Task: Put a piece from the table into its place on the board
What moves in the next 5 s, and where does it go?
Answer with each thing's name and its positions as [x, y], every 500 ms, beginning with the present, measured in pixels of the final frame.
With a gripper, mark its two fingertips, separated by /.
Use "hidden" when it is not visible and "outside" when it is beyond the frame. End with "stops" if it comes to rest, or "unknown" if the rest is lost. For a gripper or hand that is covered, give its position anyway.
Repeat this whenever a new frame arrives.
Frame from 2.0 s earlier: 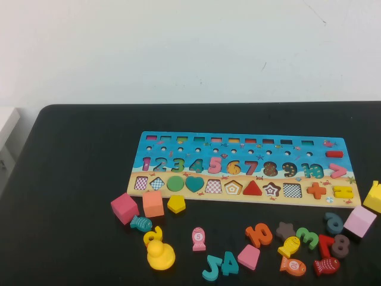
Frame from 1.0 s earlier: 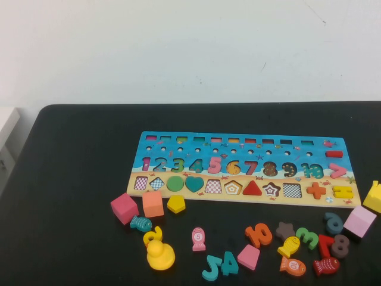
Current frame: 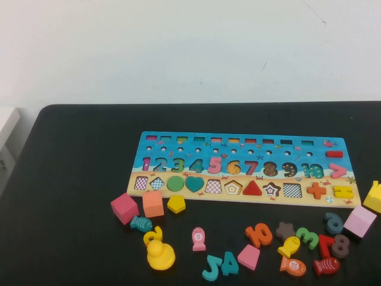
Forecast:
yellow pentagon piece: [176, 204] [176, 204] [176, 204] [176, 204] [176, 204] [176, 204] [176, 204] [176, 204] [177, 205] [183, 194] [204, 178]
robot's left gripper: outside outside outside [132, 154]/[132, 154] [181, 204]/[181, 204] [187, 187]/[194, 189] [173, 191]/[189, 196] [171, 197]/[187, 203] [170, 205]/[186, 211] [171, 205]/[185, 210] [212, 167]/[226, 170]

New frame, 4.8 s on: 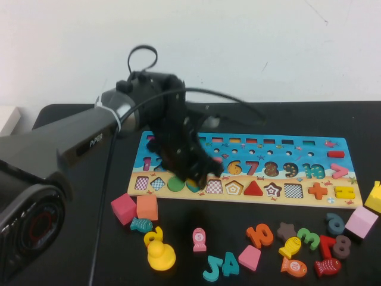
yellow pentagon piece: [193, 178] [219, 180] [235, 181] [235, 180] [236, 180] [236, 182] [237, 184] [241, 185] [247, 183] stops
number and shape puzzle board: [244, 169] [244, 169] [244, 169] [244, 169] [244, 169] [246, 169] [248, 169] [251, 169] [255, 168] stops
robot's left gripper: [189, 180]/[203, 184] [229, 171]/[243, 173] [231, 180]/[245, 182] [228, 179]/[243, 181] [232, 180]/[246, 181] [229, 188]/[243, 190] [233, 190]/[247, 191] [234, 190]/[248, 192] [242, 188]/[257, 191] [246, 186]/[261, 187] [246, 188]/[261, 188]

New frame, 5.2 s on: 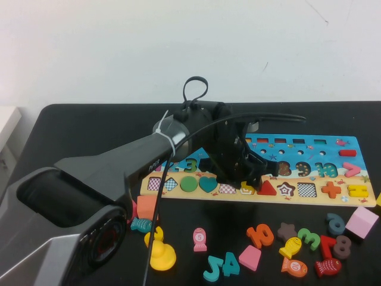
robot's left gripper: [246, 188]/[261, 188] [245, 190]/[259, 196] [242, 192]/[254, 200] [252, 176]/[262, 187] [251, 180]/[257, 193] [245, 181]/[250, 194] [247, 180]/[250, 193] [249, 184]/[249, 198] [249, 183]/[249, 197] [247, 182]/[249, 196] [246, 179]/[253, 191]

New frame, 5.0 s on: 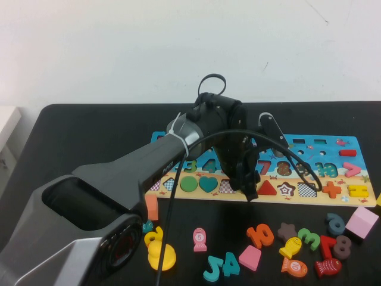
robot's left gripper: [246, 179]/[253, 191] [243, 182]/[252, 193] [246, 185]/[257, 194] [244, 187]/[259, 191] [243, 190]/[258, 194] [244, 194]/[258, 200] [244, 193]/[256, 201] [247, 180]/[256, 191] [246, 186]/[253, 197] [249, 182]/[254, 195] [242, 182]/[247, 194]

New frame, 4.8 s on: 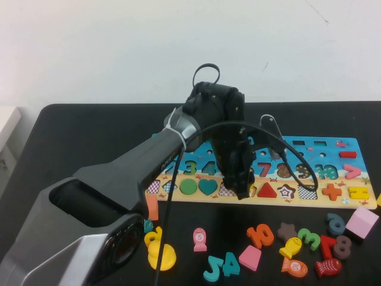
robot's left gripper: [243, 182]/[248, 194] [245, 183]/[250, 196] [245, 183]/[250, 195] [247, 182]/[253, 194] [242, 179]/[250, 196] [235, 169]/[243, 181] [255, 173]/[255, 173] [261, 177]/[261, 177] [253, 182]/[253, 182] [253, 180]/[253, 180] [261, 180]/[261, 180]

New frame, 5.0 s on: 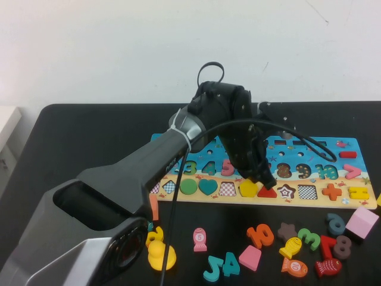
robot's left gripper: [261, 180]/[261, 180] [247, 183]/[247, 183] [258, 179]/[258, 179] [266, 182]/[266, 182] [261, 188]/[262, 188] [259, 187]/[259, 187] [267, 181]/[267, 181] [263, 188]/[263, 188] [261, 176]/[261, 177] [227, 54]/[227, 54] outside

